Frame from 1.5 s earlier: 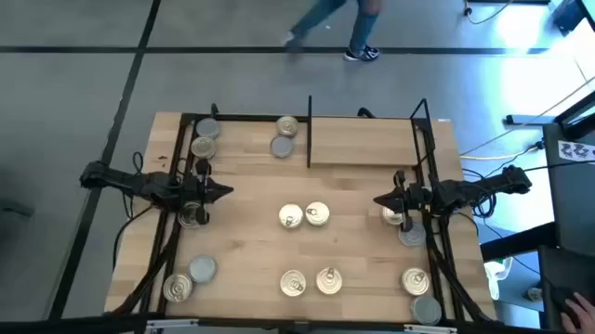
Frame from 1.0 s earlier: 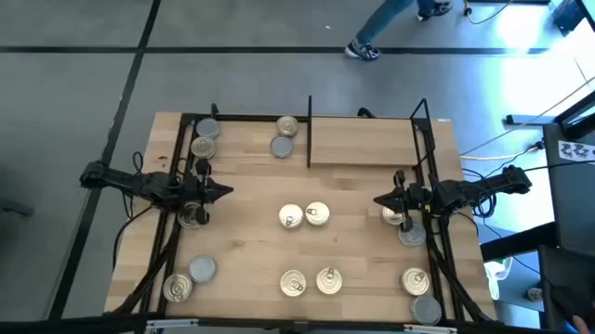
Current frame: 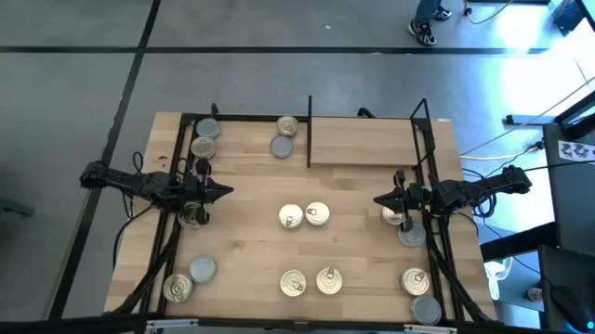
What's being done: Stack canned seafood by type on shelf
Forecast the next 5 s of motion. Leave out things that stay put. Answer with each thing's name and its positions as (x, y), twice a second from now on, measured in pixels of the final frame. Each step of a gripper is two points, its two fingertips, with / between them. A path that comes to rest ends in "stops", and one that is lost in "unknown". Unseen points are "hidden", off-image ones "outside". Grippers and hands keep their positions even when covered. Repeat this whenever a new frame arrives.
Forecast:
gold pull-tab can: (291, 216) (291, 216) (291, 216) (291, 216) (291, 216) (291, 216) (291, 216) (291, 216) (290, 216) (272, 216) (271, 216)
robot's left gripper: (233, 189)/(233, 189) (233, 189)/(233, 189) (233, 189)/(233, 189) (230, 185)/(230, 185) (228, 173)/(228, 173) (247, 175)/(247, 175) (282, 188)/(282, 188) (300, 209)/(300, 210) (291, 216)/(291, 217) (272, 215)/(272, 216) (299, 213)/(299, 213)
robot's right gripper: (373, 201)/(373, 201) (373, 201)/(373, 201) (373, 201)/(373, 201) (374, 200)/(374, 200) (374, 193)/(374, 192) (361, 193)/(361, 193) (346, 201)/(346, 200) (339, 206)/(339, 205) (338, 207)/(338, 207) (338, 207)/(338, 206) (330, 211)/(330, 211)

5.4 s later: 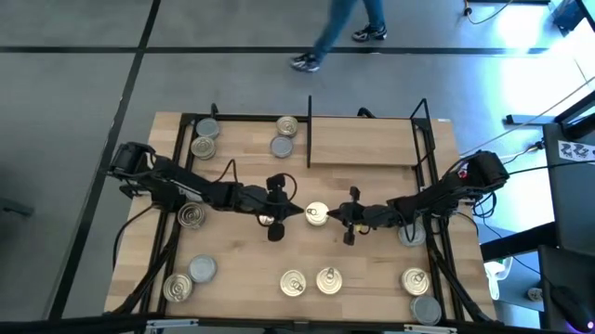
robot's left gripper: (304, 210)/(304, 210) (304, 206)/(304, 211) (303, 203)/(304, 217) (311, 207)/(312, 219) (311, 206)/(311, 210) (310, 210)/(310, 210) (310, 211)/(310, 212) (304, 212)/(304, 212) stops

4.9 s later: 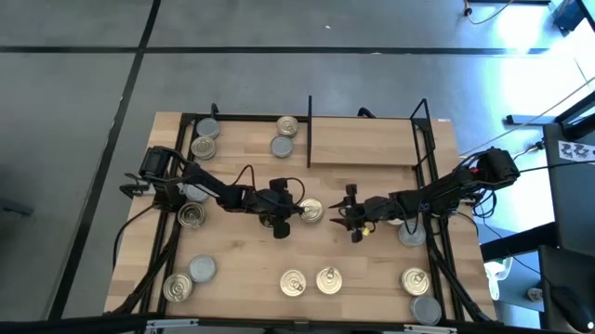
gold pull-tab can: (311, 211) (311, 210) (311, 210) (311, 209) (311, 209) (318, 192) (328, 167) (327, 152) (326, 137) (322, 130) (322, 129)
robot's right gripper: (329, 219)/(328, 208) (325, 224)/(319, 207) (324, 218)/(315, 205) (318, 214)/(310, 202) (317, 212)/(312, 206) (322, 207)/(319, 199) (333, 168)/(334, 158) (334, 151)/(336, 140) (329, 143)/(331, 133) (324, 136)/(326, 126) (323, 139)/(325, 127)

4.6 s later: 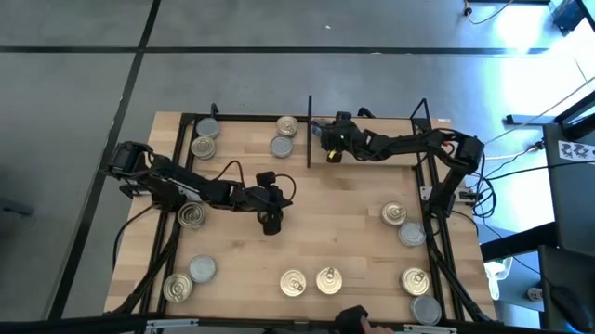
gold pull-tab can: (271, 216) (271, 216) (271, 216) (271, 216) (271, 216) (271, 217) (279, 219) (295, 220) (308, 219) stops
robot's left gripper: (292, 203)/(292, 203) (292, 203)/(292, 203) (292, 203)/(292, 203) (292, 203)/(292, 203) (292, 203)/(292, 203) (273, 209)/(273, 210) (274, 217)/(274, 217) (293, 220)/(293, 220) (308, 218)/(308, 218) (298, 219)/(298, 220) (295, 225)/(295, 226)
robot's right gripper: (324, 136)/(327, 125) (323, 140)/(326, 127) (324, 142)/(327, 127) (327, 142)/(330, 125) (330, 195)/(328, 175) (325, 227)/(322, 207) (330, 230)/(329, 211) (329, 225)/(329, 206) (325, 224)/(326, 205) (318, 225)/(318, 212) (318, 218)/(318, 216)

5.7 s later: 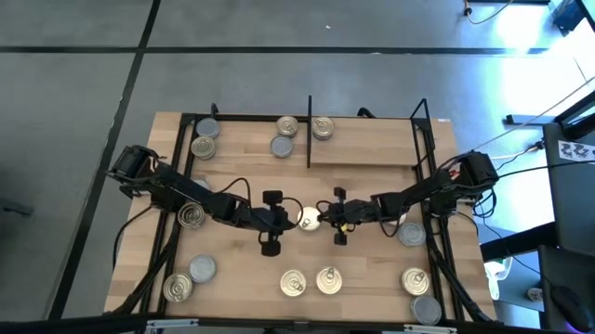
robot's left gripper: (295, 226)/(295, 226) (295, 224)/(295, 225) (297, 218)/(293, 230) (302, 213)/(295, 226) (304, 212)/(295, 223) (305, 213)/(296, 223) (311, 215)/(302, 223) (312, 216)/(304, 224) (313, 217)/(308, 223) (313, 213)/(307, 222) (312, 208)/(305, 217)

